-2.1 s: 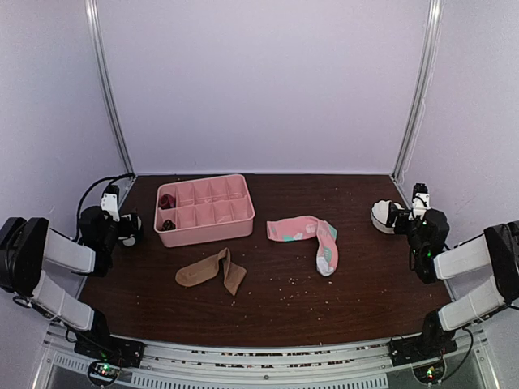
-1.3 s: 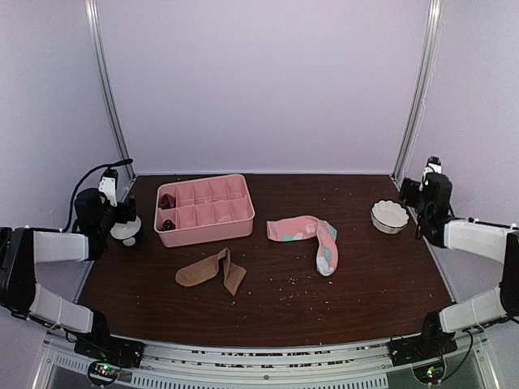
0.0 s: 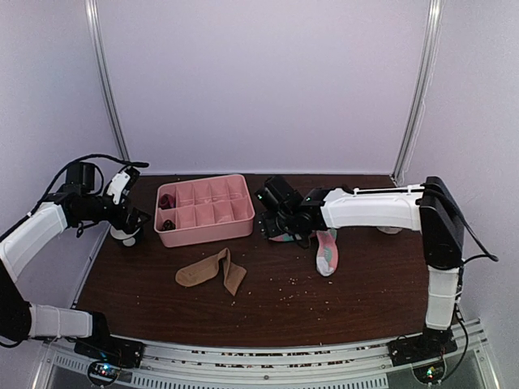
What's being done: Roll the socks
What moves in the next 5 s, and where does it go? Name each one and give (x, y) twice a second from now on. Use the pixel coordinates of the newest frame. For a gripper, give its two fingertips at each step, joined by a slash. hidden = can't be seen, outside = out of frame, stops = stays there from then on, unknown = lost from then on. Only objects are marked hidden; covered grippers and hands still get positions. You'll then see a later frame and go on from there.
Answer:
pink patterned sock: (310, 238) (310, 238) (310, 238) (311, 239) (312, 241) (310, 241) (303, 246) (296, 254) (289, 258) (287, 250) (282, 250)
robot's left gripper: (131, 201)/(150, 217) (133, 204)/(150, 222) (132, 201)/(149, 220) (130, 199)/(147, 220) (133, 201)/(148, 223) (132, 201)/(148, 223) (128, 202)/(144, 226) (130, 207)/(144, 232) (138, 216)/(148, 241) (139, 218)/(149, 243) (141, 220)/(150, 246)
robot's right gripper: (265, 222)/(293, 213) (262, 233)/(282, 225) (263, 231)/(276, 227) (281, 243)/(299, 237) (306, 245)/(330, 240) (328, 256)/(328, 256) (308, 254)/(308, 253) (333, 242)/(333, 241) (295, 222)/(305, 215) (284, 194)/(306, 177) (287, 264)/(302, 241)

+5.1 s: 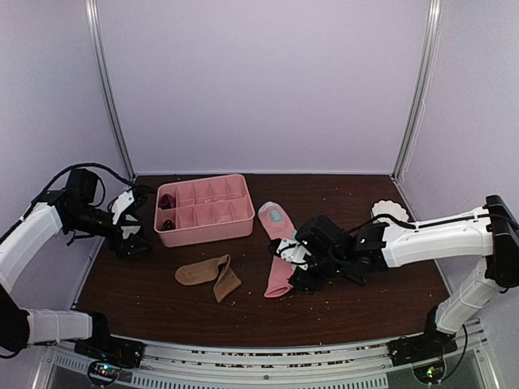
pink patterned sock: (281, 250) (281, 250) (281, 251) (281, 252) (280, 257) (280, 263) stops
robot's left gripper: (144, 222)/(152, 248) (152, 223)/(158, 248) (152, 223)/(158, 247) (152, 224)/(157, 247) (180, 238)/(179, 267) (222, 271)/(217, 294) (251, 286)/(244, 306) (260, 294)/(256, 307) (261, 298)/(257, 308) (260, 305)/(260, 306) (257, 313)/(257, 313)
robot's right gripper: (290, 280)/(301, 256) (285, 297)/(286, 270) (288, 297)/(286, 277) (279, 287)/(279, 286) (275, 306)/(275, 306) (269, 310)/(269, 310) (270, 311)/(271, 311) (271, 312)/(272, 311) (271, 311)/(273, 310) (272, 310)/(288, 302) (283, 305)/(317, 288)

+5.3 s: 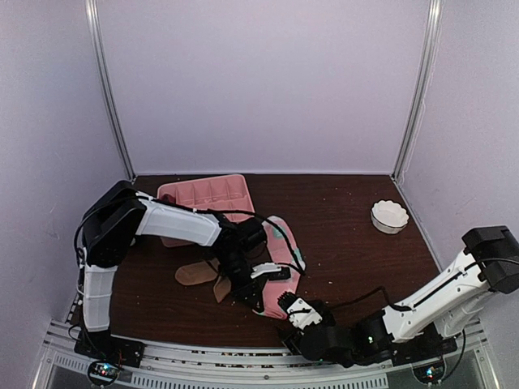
robot's left gripper: (261, 310)/(261, 310) (263, 307)/(263, 307) (263, 307)/(263, 308) (250, 297)/(250, 309) (248, 308)/(241, 322) (256, 306)/(249, 319) (260, 306)/(253, 318) (262, 303)/(255, 316) (264, 304)/(257, 316) (270, 300)/(264, 310) (267, 306)/(266, 308)
robot's right gripper: (276, 327)/(299, 305) (274, 316)/(289, 301) (277, 316)/(281, 312) (275, 316)/(275, 316) (274, 316)/(274, 316) (275, 317)/(275, 317) (275, 317)/(275, 317) (275, 317)/(275, 317) (275, 316)/(275, 316) (277, 316)/(277, 316) (281, 310)/(288, 309)

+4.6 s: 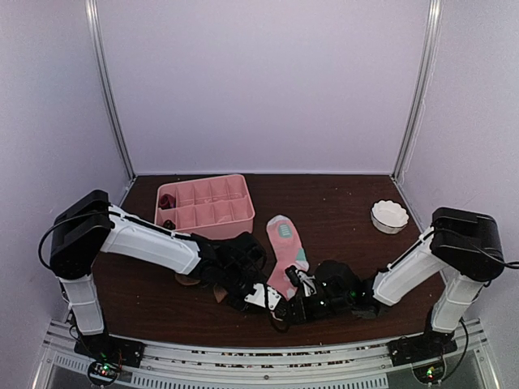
pink patterned sock: (285, 260) (284, 261) (281, 266) stops
robot's left gripper: (269, 301)/(264, 309) (266, 305)/(265, 307) (262, 310)/(261, 312) (258, 316)/(256, 318) (256, 312)/(254, 315) (257, 312)/(255, 315) (258, 312)/(256, 315) (257, 313)/(255, 316) (258, 313)/(256, 316) (257, 313)/(254, 316) (254, 302)/(244, 317)
robot's right gripper: (278, 316)/(278, 316) (285, 309)/(294, 307) (290, 322)/(308, 301) (270, 328)/(280, 307) (286, 327)/(297, 307) (265, 334)/(274, 315) (267, 326)/(272, 314) (265, 325)/(268, 313) (264, 330)/(267, 318) (265, 325)/(267, 318) (266, 321)/(267, 319)

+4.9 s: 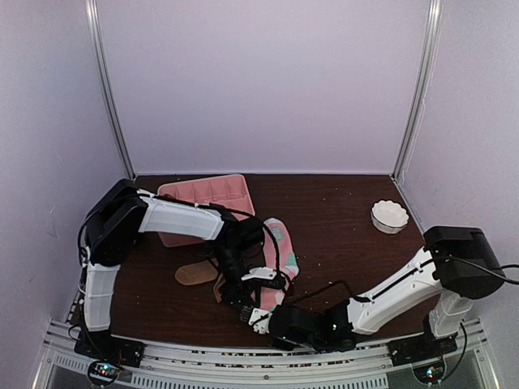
robot's left gripper: (258, 307)/(249, 318) (246, 295)/(234, 319) (255, 299)/(246, 317) (257, 301)/(252, 310) (261, 302)/(261, 302) (258, 306)/(258, 307) (263, 302)/(263, 303) (263, 303)/(263, 304) (262, 304)/(262, 305) (263, 300)/(259, 309) (253, 288)/(244, 311)
robot's right gripper: (264, 322)/(265, 320) (265, 321)/(265, 320) (264, 320)/(264, 319) (263, 319)/(264, 319) (270, 317)/(288, 303) (300, 283)/(332, 273) (288, 328)/(302, 308) (268, 326)/(274, 311) (269, 321)/(273, 308) (271, 313)/(271, 312) (277, 314)/(277, 314)

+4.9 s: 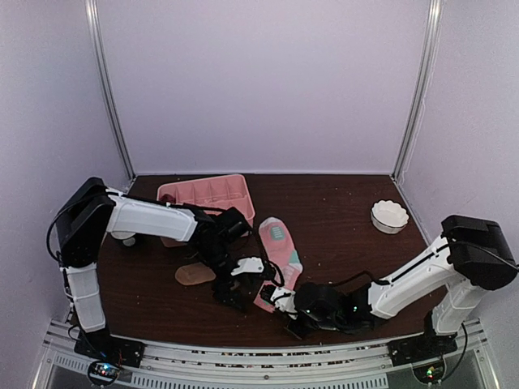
robot's left gripper: (254, 290)/(245, 311) (257, 290)/(248, 313) (257, 293)/(250, 310) (259, 296)/(256, 302) (261, 297)/(256, 308) (265, 299)/(264, 302) (263, 298)/(262, 300) (266, 300)/(266, 301) (267, 299)/(267, 301) (267, 299)/(266, 301) (257, 287)/(253, 303)
robot's right gripper: (275, 313)/(275, 312) (263, 309)/(263, 308) (262, 309)/(263, 309) (269, 310)/(270, 310) (271, 310)/(271, 310) (277, 309)/(283, 307) (300, 286)/(327, 274) (286, 321)/(303, 293) (272, 314)/(277, 298) (275, 308)/(276, 305) (277, 307)/(278, 306)

